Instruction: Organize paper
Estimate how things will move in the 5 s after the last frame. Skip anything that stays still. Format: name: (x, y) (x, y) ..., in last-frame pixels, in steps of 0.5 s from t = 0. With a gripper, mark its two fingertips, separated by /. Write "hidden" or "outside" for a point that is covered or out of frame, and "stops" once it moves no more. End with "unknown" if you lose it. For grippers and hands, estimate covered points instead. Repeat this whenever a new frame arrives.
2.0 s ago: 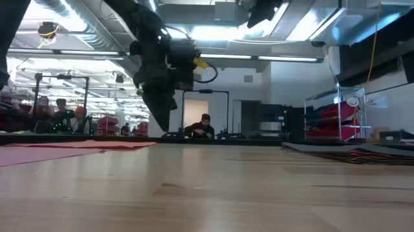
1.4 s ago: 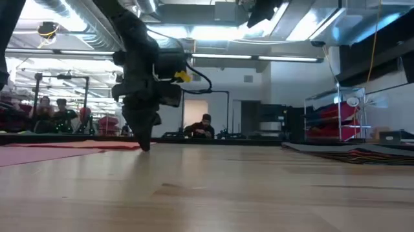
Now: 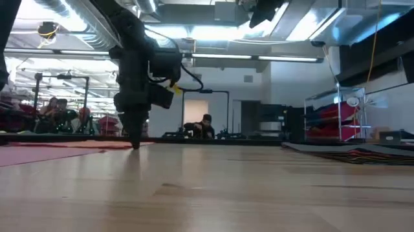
dark gray paper sheet: (354, 149) (354, 149) (354, 149) (354, 149) (354, 149) (354, 149) (354, 149) (354, 149) (353, 149) (351, 149) (346, 148)
left gripper: (137, 149)/(135, 148) (131, 149)/(128, 148) (131, 140)/(129, 140) (189, 106)/(185, 105) (212, 77)/(208, 75) (214, 51)/(211, 50) (216, 34)/(213, 32) (217, 43)/(214, 41) (217, 44)/(214, 43) stops
right gripper: (248, 28)/(250, 26) (251, 28)/(253, 27) (252, 28)/(254, 27) (283, 32)/(286, 30) (296, 59)/(299, 58) (296, 103)/(300, 101) (296, 139)/(301, 138) (293, 144)/(299, 144) (291, 144)/(296, 144) (284, 139)/(287, 139) (271, 132)/(275, 132)

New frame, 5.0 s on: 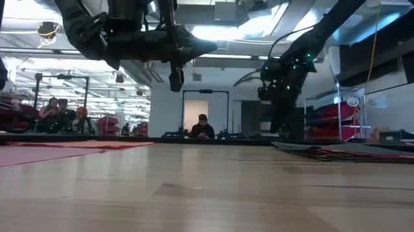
dark gray paper sheet: (346, 148) (346, 148) (346, 148) (342, 147) (304, 139) (258, 136) (228, 136) (208, 142) (201, 154) stops
left gripper: (217, 47)/(215, 45) (217, 48)/(215, 46) (217, 49)/(214, 47) (217, 51)/(214, 49) (217, 51)/(214, 49) (217, 51)/(215, 49) (218, 56)/(215, 54) (217, 68)/(215, 66) (210, 88)/(207, 86) (198, 111)/(195, 109) (193, 129)/(190, 128)
right gripper: (271, 132)/(275, 132) (275, 133)/(287, 135) (282, 143)/(295, 144) (279, 143)/(284, 143) (260, 124)/(263, 124) (231, 114)/(233, 114) (212, 110)/(214, 109) (208, 103)/(212, 103) (219, 92)/(223, 91) (231, 72)/(234, 71) (241, 65)/(244, 66)

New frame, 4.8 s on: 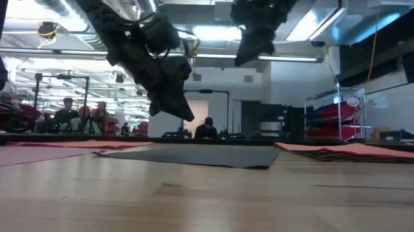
dark gray paper sheet: (199, 155) (202, 155) (203, 153) (201, 151) (197, 150) (193, 148) stops
left gripper: (193, 121)/(190, 119) (193, 142)/(190, 140) (189, 149)/(186, 148) (184, 148)/(182, 147) (181, 147)/(179, 146) (178, 146)/(176, 145) (182, 141)/(179, 140) (195, 124)/(193, 122) (221, 90)/(219, 88) (231, 80)/(229, 78) (230, 85)/(228, 83)
right gripper: (235, 65)/(238, 66) (250, 65)/(253, 66) (256, 65)/(259, 66) (256, 65)/(259, 66) (256, 65)/(259, 66) (256, 65)/(259, 66) (264, 60)/(268, 61) (285, 67)/(289, 70) (321, 97)/(325, 100) (334, 135)/(344, 138) (333, 152)/(341, 154)

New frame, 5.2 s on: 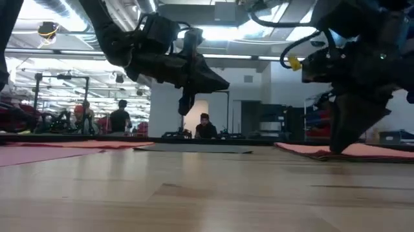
left gripper: (230, 86)/(227, 84) (230, 85)/(227, 83) (230, 83)/(227, 81) (230, 82)/(228, 80) (230, 81)/(228, 79) (230, 81)/(227, 79) (230, 81)/(227, 79) (229, 75)/(227, 73) (229, 69)/(226, 67) (229, 63)/(226, 61) (226, 67)/(223, 64)
right gripper: (333, 152)/(337, 153) (323, 138)/(327, 139) (320, 145)/(331, 150) (319, 150)/(328, 154) (314, 145)/(318, 147) (310, 143)/(315, 145) (306, 141)/(313, 143) (305, 136)/(312, 139) (305, 131)/(310, 134) (305, 126)/(309, 128) (317, 146)/(325, 154)

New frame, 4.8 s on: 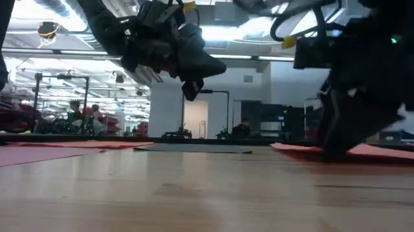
red paper sheet: (345, 150) (345, 148) (323, 131) (302, 124) (280, 118) (273, 116) (270, 114) (256, 117) (218, 126) (182, 124) (153, 121)
left gripper: (226, 67)/(223, 64) (226, 66)/(223, 63) (219, 39)/(213, 35) (215, 54)/(211, 50) (212, 69)/(208, 65) (212, 74)/(209, 71) (213, 78)/(211, 75) (203, 82)/(201, 80) (169, 97)/(168, 93) (141, 93)/(140, 90) (115, 86)/(116, 83)
right gripper: (320, 148)/(331, 160) (313, 143)/(317, 146) (275, 97)/(278, 100) (250, 83)/(253, 86) (224, 69)/(228, 71) (216, 66)/(219, 68) (212, 65)/(216, 67) (213, 62)/(218, 66) (235, 67)/(241, 69) (241, 73)/(245, 75) (242, 77)/(246, 79)

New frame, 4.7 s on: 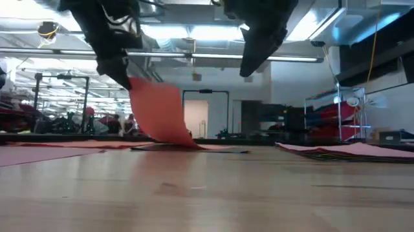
red paper sheet: (168, 122) (143, 119) (118, 116) (120, 116) (125, 116) (121, 114) (116, 113) (111, 111) (109, 131) (107, 146) (107, 146)
left gripper: (130, 90)/(130, 86) (105, 83)/(107, 81) (81, 77)/(83, 75) (78, 83)/(80, 81) (80, 88)/(83, 86) (72, 85)/(75, 83) (65, 82)/(67, 80) (57, 79)/(59, 77) (53, 79)/(61, 79) (66, 78)/(75, 78) (135, 75)/(140, 74)
right gripper: (241, 75)/(245, 77) (242, 78)/(246, 80) (244, 81)/(248, 82) (239, 83)/(243, 84) (233, 83)/(237, 84) (231, 86)/(235, 87) (229, 88)/(233, 90) (227, 91)/(231, 93) (227, 91)/(231, 93) (228, 93)/(232, 96) (230, 113)/(234, 114)

